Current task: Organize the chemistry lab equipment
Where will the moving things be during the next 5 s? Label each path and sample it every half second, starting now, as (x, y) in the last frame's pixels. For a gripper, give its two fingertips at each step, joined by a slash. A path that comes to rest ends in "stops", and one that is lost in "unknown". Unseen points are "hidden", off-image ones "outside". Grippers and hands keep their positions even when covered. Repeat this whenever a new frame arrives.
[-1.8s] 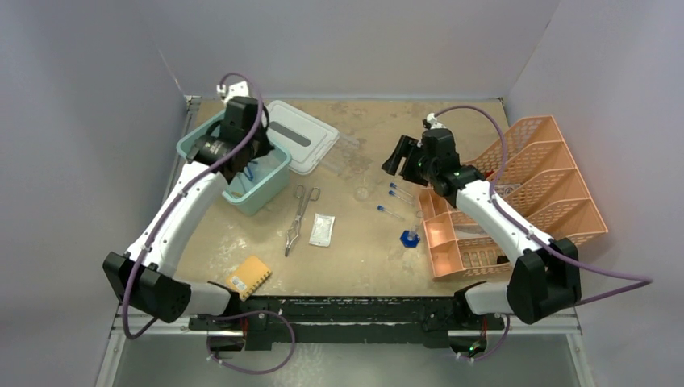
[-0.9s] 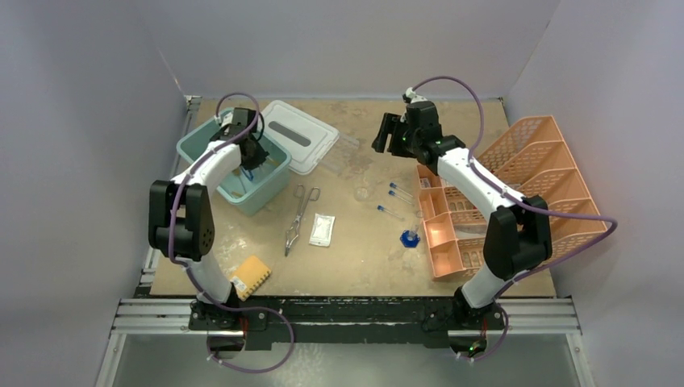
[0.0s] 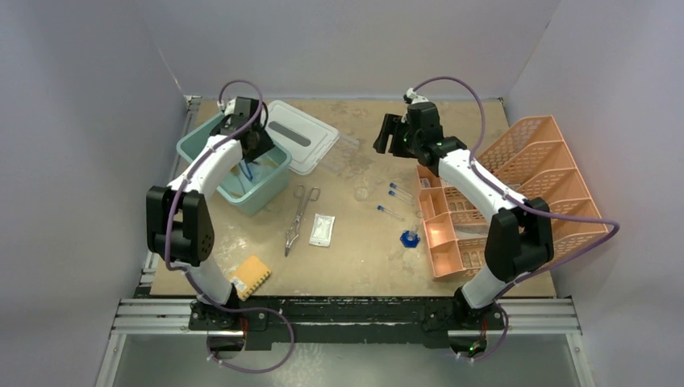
metal crucible tongs: (299, 217) (299, 217) (299, 217) (299, 217) (299, 220) (298, 220) (310, 196) (327, 162) (335, 139) (332, 130) (325, 122)
robot's left gripper: (258, 154)/(268, 148) (278, 139)/(303, 136) (300, 177)/(322, 181) (293, 215)/(312, 219) (294, 225)/(305, 227) (298, 225)/(303, 226) (307, 207)/(312, 208) (328, 175)/(333, 174) (341, 145)/(345, 143) (337, 143)/(342, 141) (334, 129)/(341, 124)
robot's right gripper: (376, 145)/(396, 147) (378, 149)/(398, 153) (389, 143)/(410, 148) (390, 143)/(411, 148) (390, 146)/(412, 151) (394, 143)/(416, 148) (388, 155)/(408, 160) (371, 166)/(389, 167) (337, 172)/(352, 168) (338, 165)/(338, 165) (332, 163)/(332, 163)

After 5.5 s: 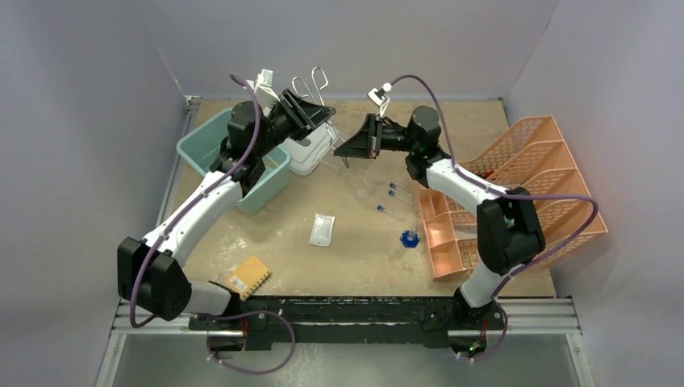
metal crucible tongs: (322, 112) (317, 116) (259, 126) (213, 138) (221, 156) (228, 173) stops
robot's left gripper: (330, 114)/(335, 110) (333, 115)/(334, 114) (278, 127)/(280, 126) (223, 154)/(224, 153) (221, 173)/(223, 172) (224, 185)/(226, 184) (216, 166)/(225, 161) (231, 129)/(246, 123) (300, 166)/(325, 168) (312, 213)/(334, 219) (342, 176)/(366, 183)
robot's right gripper: (334, 152)/(334, 152) (333, 149)/(333, 149) (346, 132)/(359, 132) (358, 140)/(375, 139) (361, 140)/(379, 138) (364, 140)/(383, 136) (363, 142)/(383, 137) (367, 143)/(386, 140) (377, 145)/(399, 148) (382, 152)/(403, 158) (398, 155)/(420, 164)

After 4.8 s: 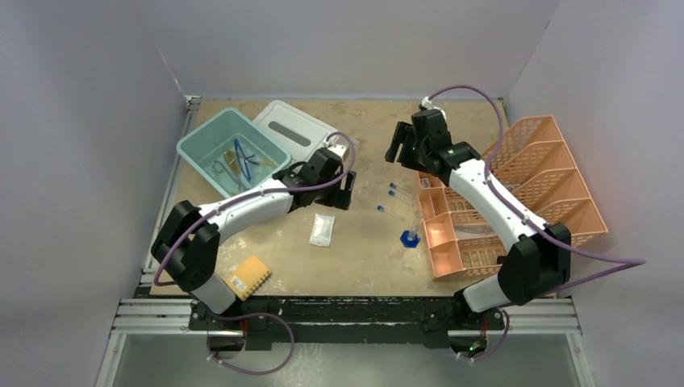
small clear glass dish: (362, 193) (362, 193) (361, 193) hidden hidden (245, 186) stops
robot's left gripper: (326, 195)/(350, 202) (354, 175)/(376, 183) (355, 180)/(371, 186) (349, 170)/(366, 175) (267, 123)/(287, 119) (234, 170)/(252, 162) (239, 192)/(256, 183) (240, 190)/(257, 181) (228, 175)/(251, 160) (247, 152)/(268, 141) (270, 145)/(289, 140)
robot's right gripper: (388, 155)/(409, 161) (414, 154)/(435, 166) (413, 157)/(434, 168) (409, 154)/(430, 165) (404, 145)/(423, 155) (396, 137)/(415, 146) (392, 135)/(410, 143) (391, 135)/(408, 143) (391, 138)/(409, 146) (387, 133)/(405, 140) (333, 173)/(352, 171)

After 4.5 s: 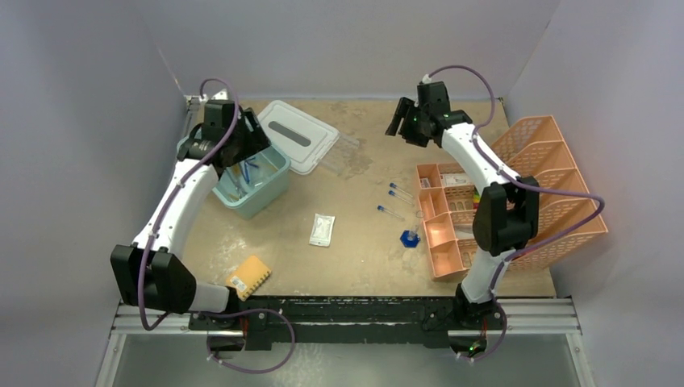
small white packet: (322, 230) (322, 230) (322, 230) (322, 230) (324, 228) (328, 205) (328, 182) (301, 167) (263, 146) hidden (219, 176)
robot's left gripper: (247, 152)/(269, 141) (269, 145)/(289, 139) (236, 149)/(257, 139) (231, 156)/(251, 144) (260, 168)/(280, 160) (305, 173)/(320, 171) (324, 179)/(329, 179) (315, 169)/(316, 169) (236, 142)/(238, 141) (221, 160)/(222, 159) (211, 168)/(214, 167)
robot's right gripper: (387, 133)/(405, 140) (333, 174)/(351, 172) (320, 214)/(338, 208) (322, 221)/(335, 216) (330, 218)/(330, 218) (341, 174)/(341, 174) (333, 160)/(333, 160) (331, 149)/(345, 139) (349, 128)/(368, 121) (353, 131)/(373, 125) (361, 128)/(381, 123)

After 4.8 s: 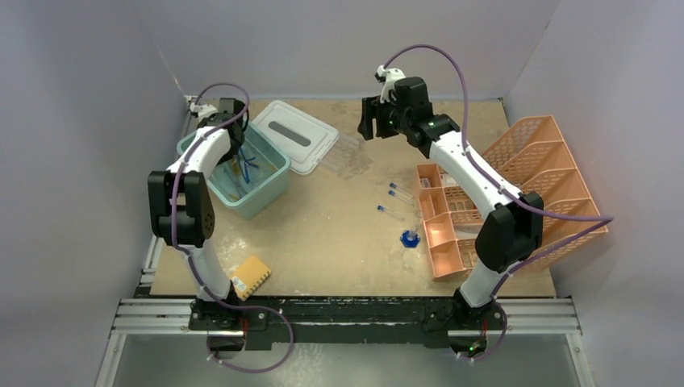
graduated cylinder with blue base: (414, 230) (414, 230) (414, 230) (414, 230) (414, 230) (413, 230) (410, 231) (406, 232) (384, 221) (363, 209) (332, 200)
robot's left gripper: (212, 163)/(213, 163) (211, 162)/(220, 159) (238, 109)/(254, 104) (290, 130)/(305, 129) (298, 135)/(313, 134) (310, 143)/(325, 143) (323, 153)/(338, 155) (325, 155)/(339, 156) (329, 159)/(344, 160) (344, 179)/(356, 185) (346, 199)/(352, 208)
robot's right gripper: (359, 129)/(379, 123) (363, 128)/(383, 122) (388, 147)/(416, 146) (399, 206)/(427, 206) (406, 217)/(422, 217) (411, 214)/(416, 213) (406, 213)/(417, 212) (402, 226)/(416, 224) (409, 233)/(415, 232) (378, 206)/(382, 205) (349, 189)/(351, 188)

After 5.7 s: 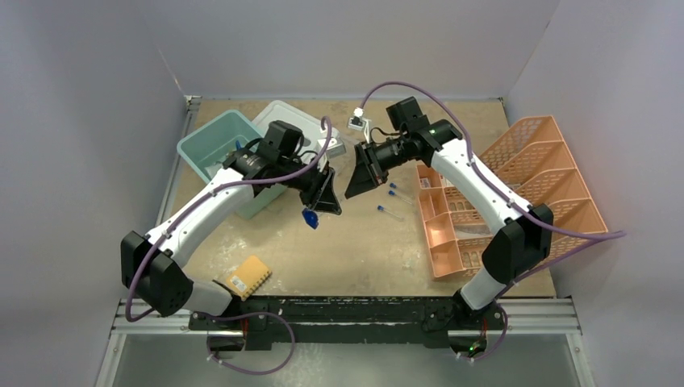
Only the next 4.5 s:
graduated cylinder with blue base: (326, 207) (317, 199) (278, 159) (250, 160) (243, 173) (238, 182) stops
robot's left gripper: (340, 206)/(342, 211) (335, 199)/(337, 202) (276, 154)/(282, 154) (228, 159)/(233, 155) (232, 179)/(236, 175) (229, 188)/(235, 184) (216, 158)/(230, 147) (251, 117)/(267, 108) (306, 133)/(321, 130) (305, 130)/(321, 127)
robot's right gripper: (346, 193)/(348, 192) (343, 188)/(353, 181) (365, 145)/(385, 143) (364, 153)/(384, 153) (364, 152)/(384, 151) (364, 153)/(383, 152) (371, 166)/(390, 165) (378, 198)/(395, 193) (382, 215)/(391, 210) (382, 213)/(385, 211)

